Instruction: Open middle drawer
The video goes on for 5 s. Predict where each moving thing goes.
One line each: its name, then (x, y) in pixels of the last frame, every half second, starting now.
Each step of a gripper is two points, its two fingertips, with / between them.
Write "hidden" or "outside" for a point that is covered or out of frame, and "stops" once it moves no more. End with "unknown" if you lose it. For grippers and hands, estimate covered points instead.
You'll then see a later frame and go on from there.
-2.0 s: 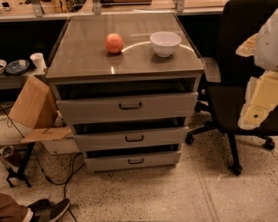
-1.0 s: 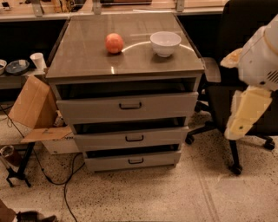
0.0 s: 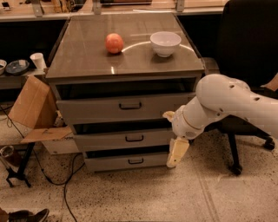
gray drawer with black handle: (130, 126) (130, 126) (130, 126) (130, 126) (130, 126) (130, 126) (130, 126) (131, 127) (131, 130) (131, 135) (131, 137)
robot gripper: (164, 115)/(170, 166) (165, 113)/(170, 163) (163, 115)/(168, 158) (160, 119)/(165, 155) (158, 124)/(162, 155) (159, 125)/(162, 155) (162, 126)/(163, 156) (164, 127)/(164, 157) (165, 131)/(164, 154) (165, 142)/(165, 153) (166, 146)/(168, 153)

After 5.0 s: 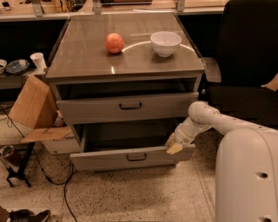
gray drawer with black handle: (131, 137) (131, 138) (131, 139) (131, 140) (131, 143) (132, 150) (132, 154) stops
robot gripper: (166, 146)/(168, 153) (171, 145)/(176, 163) (177, 141)/(186, 175) (177, 146)/(187, 178) (177, 152)/(184, 177) (179, 165)/(183, 176) (180, 170)/(183, 177) (175, 170)/(180, 178) (168, 164)/(179, 184) (168, 164)/(183, 190) (168, 163)/(186, 195)

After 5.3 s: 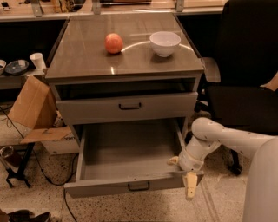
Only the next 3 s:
gray drawer with black handle: (132, 154) (132, 154) (133, 156) (133, 161) (133, 163) stops
robot gripper: (168, 163)/(189, 199) (170, 167)/(188, 202) (173, 173)/(185, 198) (175, 181)/(182, 194) (179, 185)/(187, 199) (180, 180)/(195, 205) (178, 165)/(200, 208)

